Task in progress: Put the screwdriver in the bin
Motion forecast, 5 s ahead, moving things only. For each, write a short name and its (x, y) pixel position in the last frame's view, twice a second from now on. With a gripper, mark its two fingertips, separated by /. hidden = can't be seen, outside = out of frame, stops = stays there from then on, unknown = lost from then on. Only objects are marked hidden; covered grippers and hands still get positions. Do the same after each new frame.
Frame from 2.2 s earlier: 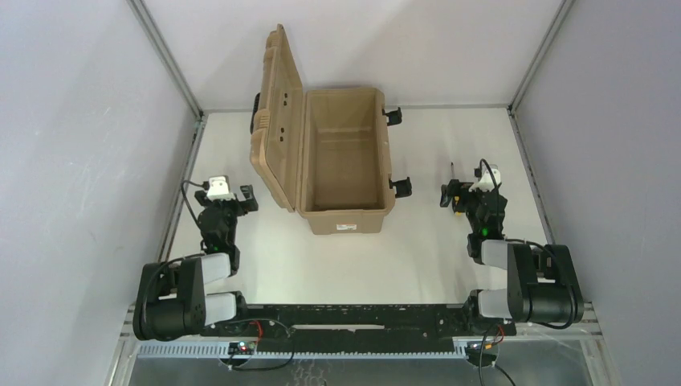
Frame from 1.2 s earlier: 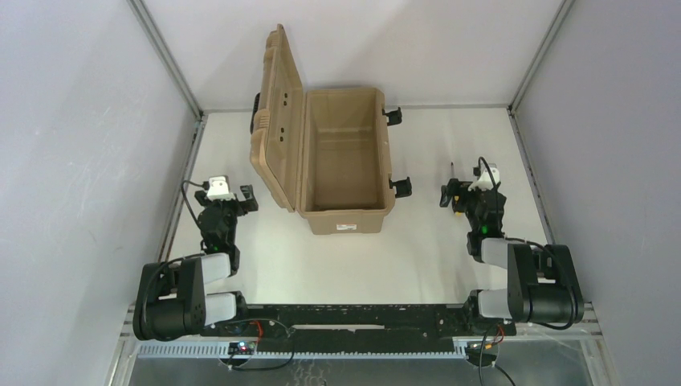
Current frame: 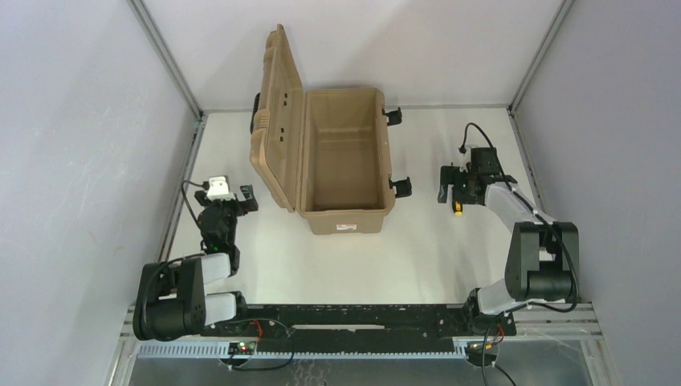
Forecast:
yellow and black screwdriver: (455, 190) (455, 190) (455, 190) (455, 190) (455, 190) (455, 189) (460, 174) (466, 146) (457, 112) (426, 98) (388, 102)
right gripper: (442, 200)/(483, 200) (444, 204)/(476, 204) (448, 204)/(469, 204) (451, 204)/(464, 204) (453, 204)/(462, 204) (453, 202)/(462, 202) (458, 189)/(467, 189) (461, 166)/(472, 166) (452, 138)/(463, 138) (422, 127)/(434, 127) (386, 129)/(397, 129)

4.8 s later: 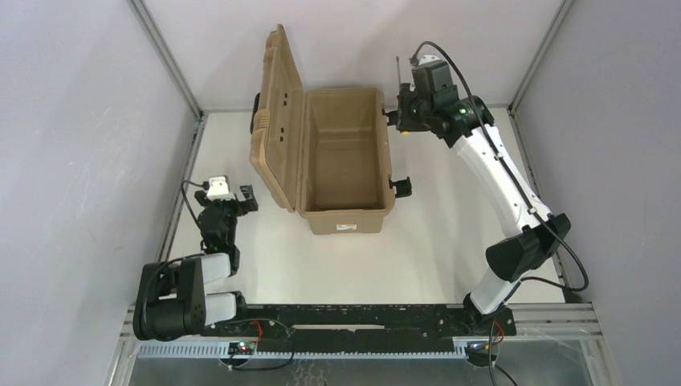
yellow and black screwdriver: (401, 98) (367, 109) (352, 126) (347, 139) (345, 152) (343, 159) (343, 163) stops
right gripper: (399, 127)/(411, 127) (364, 133)/(375, 133) (349, 145)/(359, 145) (344, 156)/(353, 156) (340, 167)/(350, 167) (339, 174)/(348, 174) (338, 175)/(350, 175) (334, 175)/(354, 174) (327, 170)/(361, 168) (322, 156)/(368, 154) (326, 137)/(377, 134)

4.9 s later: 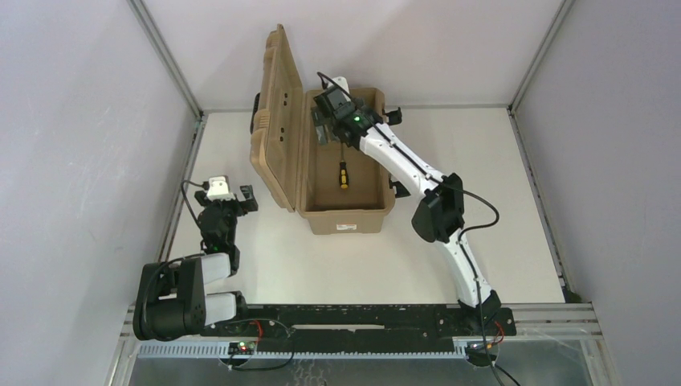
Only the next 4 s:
right gripper: (322, 142)/(372, 139) (344, 115)/(400, 112) (384, 121)/(440, 119) (416, 131)/(472, 131) (433, 161)/(483, 161) (444, 194)/(489, 194) (444, 210)/(486, 210) stops

